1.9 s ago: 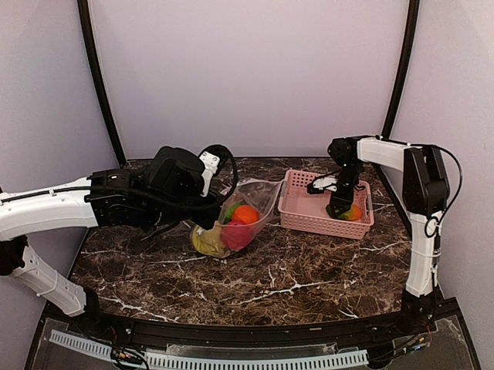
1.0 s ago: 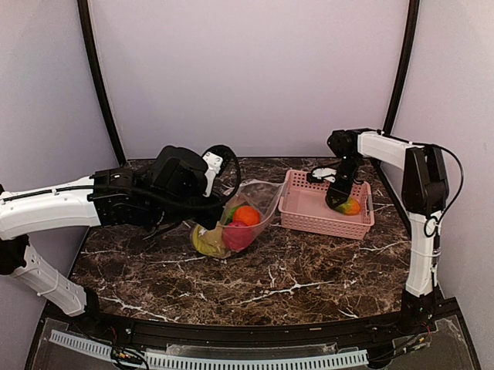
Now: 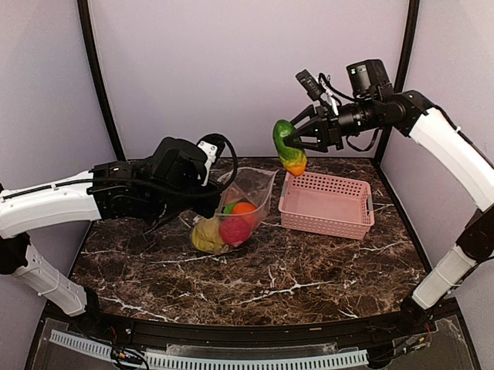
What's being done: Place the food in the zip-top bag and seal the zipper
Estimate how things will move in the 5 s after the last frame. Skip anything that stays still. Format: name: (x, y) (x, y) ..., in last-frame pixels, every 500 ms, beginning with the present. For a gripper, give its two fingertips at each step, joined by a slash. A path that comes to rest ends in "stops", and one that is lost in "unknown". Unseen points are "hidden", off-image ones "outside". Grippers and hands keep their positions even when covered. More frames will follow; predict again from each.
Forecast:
green-orange mango: (289, 147) (257, 162) (243, 171) (242, 206) (242, 211) (239, 213) (238, 211) (245, 214) (267, 227) stops
clear zip-top bag: (231, 210) (228, 207) (227, 204) (226, 203) (225, 206) (224, 206) (222, 205) (230, 207) (257, 220) (263, 219) (265, 219)
red apple: (234, 230) (231, 227) (229, 225) (225, 227) (225, 230) (222, 230) (221, 229) (232, 233) (262, 248) (271, 244) (273, 242)
orange: (244, 214) (243, 212) (239, 212) (234, 215) (234, 218) (232, 220) (231, 219) (246, 223) (289, 240) (296, 239) (297, 239)
yellow lemon: (209, 230) (208, 226) (205, 224) (203, 221) (201, 222) (200, 223) (200, 222) (212, 227) (248, 246) stops
yellow banana: (205, 240) (203, 238) (202, 236) (198, 233) (197, 234) (195, 234) (195, 234) (208, 241) (248, 265) (252, 266) (252, 264)
light green vegetable: (232, 210) (232, 210) (231, 211) (229, 210) (228, 212) (228, 213) (227, 212) (246, 223) (301, 255) stops
dark green vegetable: hidden hidden hidden hidden (217, 213) (215, 213) (215, 213) (230, 226) (277, 265) stops
robot's left gripper: (217, 186)/(218, 186) (214, 181)/(215, 181) (208, 173)/(209, 174) (205, 173)/(205, 174) (204, 177)/(204, 177) (204, 177)/(204, 177) (202, 176)/(203, 176) (198, 165)/(198, 165) (228, 176)/(229, 176) (232, 177)/(233, 177) (236, 174)/(236, 174)
robot's right gripper: (285, 142)/(283, 133) (253, 152)/(249, 141) (233, 155)/(237, 145) (234, 154)/(238, 137) (258, 183)/(261, 162) (270, 199)/(271, 179) (260, 197)/(260, 186) (261, 187)/(261, 187) (274, 182)/(274, 178) (291, 185)/(292, 168) (293, 184)/(293, 177)

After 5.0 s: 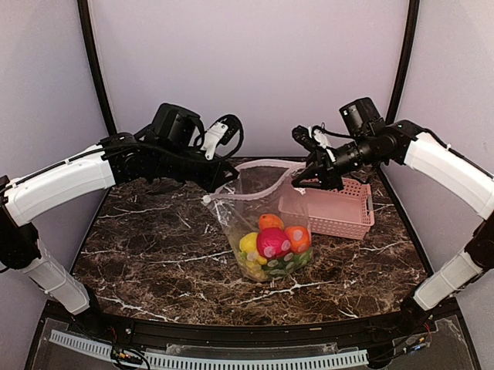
green-orange mango: (271, 227) (273, 227) (276, 227) (276, 227) (276, 227) (276, 227) (276, 227) (278, 227) (280, 221) (277, 213) (282, 225)
clear zip-top bag: (266, 219) (267, 217) (270, 218) (270, 218) (270, 218) (270, 218) (270, 218) (271, 217) (273, 210) (268, 207) (274, 217)
red apple: (272, 242) (273, 241) (276, 242) (276, 243) (276, 243) (276, 243) (276, 242) (277, 241) (278, 235) (272, 228) (279, 240)
orange: (297, 239) (299, 238) (301, 240) (302, 240) (302, 240) (302, 240) (302, 240) (302, 240) (305, 234) (300, 229) (307, 239)
yellow lemon: (252, 245) (253, 242) (255, 243) (255, 243) (255, 243) (255, 243) (255, 242) (256, 241) (259, 234) (254, 225) (260, 240)
yellow banana: (252, 264) (254, 263) (255, 263) (255, 263) (255, 263) (255, 263) (255, 262) (256, 261) (257, 254) (250, 245) (259, 260)
light green vegetable: (300, 257) (301, 256) (303, 257) (303, 257) (303, 257) (303, 257) (303, 257) (303, 257) (306, 251) (302, 244) (311, 257)
dark green vegetable: (279, 266) (279, 264) (279, 265) (280, 265) (280, 265) (280, 265) (280, 265) (281, 264) (283, 258) (278, 250) (286, 264)
robot's left gripper: (235, 174)/(237, 175) (192, 171)/(209, 184) (202, 196)/(211, 201) (220, 199)/(223, 204) (219, 196)/(221, 199) (219, 197)/(221, 200) (219, 199)/(220, 201) (221, 202)/(222, 203) (216, 187)/(216, 187) (205, 187)/(206, 188) (209, 203)/(215, 211)
robot's right gripper: (294, 184)/(293, 178) (299, 179)/(299, 179) (305, 184)/(304, 183) (305, 184)/(305, 183) (305, 184)/(305, 183) (305, 184)/(305, 183) (305, 184)/(305, 183) (305, 184)/(305, 183) (309, 170)/(308, 170) (309, 175)/(309, 175) (307, 182)/(306, 181)

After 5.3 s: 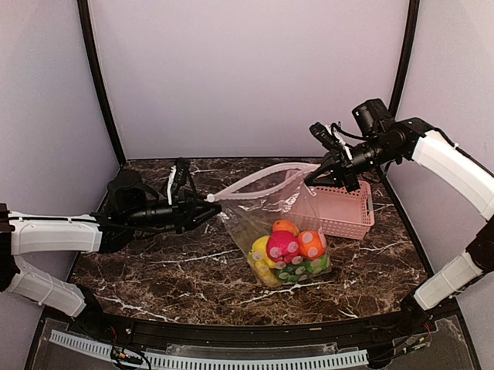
green-orange mango: (285, 232) (278, 227) (265, 219) (257, 217) (256, 217) (257, 218) (258, 218) (258, 219) (257, 219) stops
clear zip-top bag: (278, 223) (272, 218) (261, 210) (256, 208) (260, 209) (261, 210) (262, 209) (262, 210) (262, 211) stops
red apple: (283, 247) (276, 241) (266, 232) (261, 227) (258, 230) (257, 231) (258, 231) (257, 231) (255, 232) (253, 232) (252, 229)
orange: (310, 244) (303, 240) (290, 231) (283, 227) (281, 232) (280, 234) (281, 234) (280, 235) (279, 236) stops
yellow lemon: (264, 248) (257, 242) (244, 233) (237, 231) (233, 229) (232, 229) (234, 228) (233, 229) (232, 229) stops
yellow banana: (263, 269) (255, 262) (241, 252) (235, 251) (228, 249) (227, 248) (228, 247) (227, 247) stops
light green vegetable: (316, 264) (306, 258) (289, 250) (280, 248) (273, 251) (272, 252) (272, 252) (271, 253) (270, 253) (269, 253) (267, 250)
dark green vegetable: (291, 272) (282, 266) (267, 257) (260, 255) (253, 256) (252, 257) (252, 257) (251, 257) (250, 257) stops
robot's left gripper: (218, 203)/(220, 208) (218, 204)/(218, 205) (216, 190)/(216, 190) (216, 178)/(216, 179) (221, 176)/(221, 176) (225, 178)/(225, 179) (226, 177)/(226, 178) (226, 178)/(227, 179) (227, 180)/(227, 182) (224, 179)/(225, 180) (223, 179)/(223, 180)
robot's right gripper: (306, 182)/(306, 182) (308, 181)/(307, 180) (309, 174)/(307, 163) (274, 158)/(269, 144) (238, 159)/(232, 141) (227, 170)/(222, 154) (225, 171)/(222, 160) (222, 170)/(222, 167) stops

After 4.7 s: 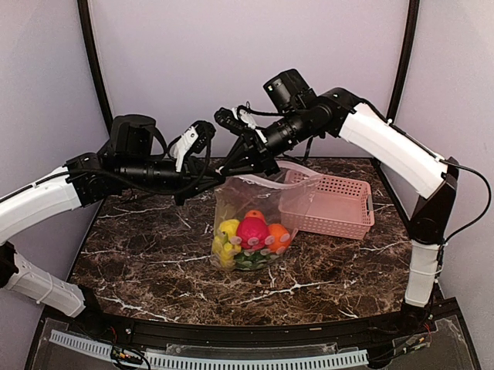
green-orange mango: (255, 220) (253, 215) (252, 209) (252, 208) (251, 208) (251, 208) (251, 215) (252, 228) (252, 236) (248, 216) (238, 182)
clear zip-top bag: (260, 214) (257, 209) (253, 204) (252, 203) (251, 203) (251, 203) (253, 217) (257, 235) (260, 241) (254, 217) (242, 178)
red apple: (252, 233) (251, 226) (250, 220) (249, 219) (247, 219) (248, 219) (247, 230) (248, 245) (247, 254) (243, 231) (234, 189)
orange: (276, 237) (275, 230) (274, 223) (273, 223) (271, 223) (272, 223) (272, 231) (272, 242) (272, 248) (266, 230) (254, 198)
yellow lemon: (230, 230) (229, 225) (229, 219) (228, 218) (228, 218) (228, 218) (228, 225) (228, 236) (228, 243) (224, 222) (214, 189)
yellow banana: (224, 250) (223, 243) (223, 237) (223, 236) (222, 236) (222, 236) (221, 240) (220, 245) (220, 250) (216, 232) (207, 202)
light green vegetable: (268, 254) (266, 247) (265, 240) (264, 239) (263, 239) (263, 239) (264, 240) (263, 239) (262, 238) (258, 229) (247, 213)
dark green vegetable: (248, 258) (247, 251) (246, 244) (245, 243) (245, 243) (245, 243) (244, 246) hidden hidden hidden (228, 212)
robot's left gripper: (224, 179)/(225, 180) (220, 177)/(220, 177) (209, 170)/(210, 171) (206, 171)/(207, 172) (205, 172)/(205, 173) (204, 172)/(206, 174) (215, 181)/(216, 183) (223, 220)/(224, 222) (222, 231)/(222, 233) (215, 185)/(215, 186) (222, 127)/(222, 128)
robot's right gripper: (222, 174)/(222, 172) (235, 171)/(234, 169) (283, 161)/(282, 159) (303, 162)/(303, 160) (305, 162)/(305, 161) (306, 163)/(306, 161) (302, 183)/(300, 174) (311, 213)/(305, 195) (318, 228)/(312, 210) (328, 169)/(330, 158) (321, 165)/(326, 159)

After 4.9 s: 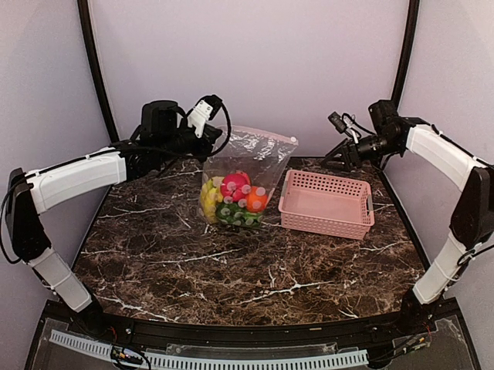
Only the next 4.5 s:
green-orange mango: (240, 182) (229, 183) (232, 200) (239, 216) (241, 220) stops
clear zip-top bag: (243, 177) (236, 185) (241, 212) (244, 234) (244, 241) stops
red apple: (235, 187) (229, 196) (232, 221) (237, 241) (239, 246) stops
orange: (255, 199) (247, 193) (251, 209) (256, 223) stops
yellow lemon: (215, 188) (210, 195) (210, 206) (217, 223) (220, 229) stops
yellow banana: (208, 201) (205, 206) (208, 216) (207, 220) stops
light green vegetable: (249, 216) (240, 202) (243, 199) (245, 202) stops
dark green vegetable: (228, 213) (224, 208) (222, 203) (222, 207) stops
robot's left gripper: (220, 132)/(221, 133) (212, 161)/(212, 162) (215, 222)/(215, 225) (205, 197)/(213, 216) (171, 174)/(189, 182) (165, 171)/(184, 177) (168, 172)/(186, 178) (171, 172)/(188, 178) (167, 170)/(187, 175) (149, 161)/(177, 168)
robot's right gripper: (322, 165)/(327, 158) (321, 171)/(326, 164) (318, 173)/(321, 168) (321, 171)/(327, 163) (327, 178)/(335, 168) (326, 179)/(333, 170) (329, 183)/(331, 181) (356, 196)/(358, 195) (357, 183)/(372, 181) (359, 150)/(378, 145)

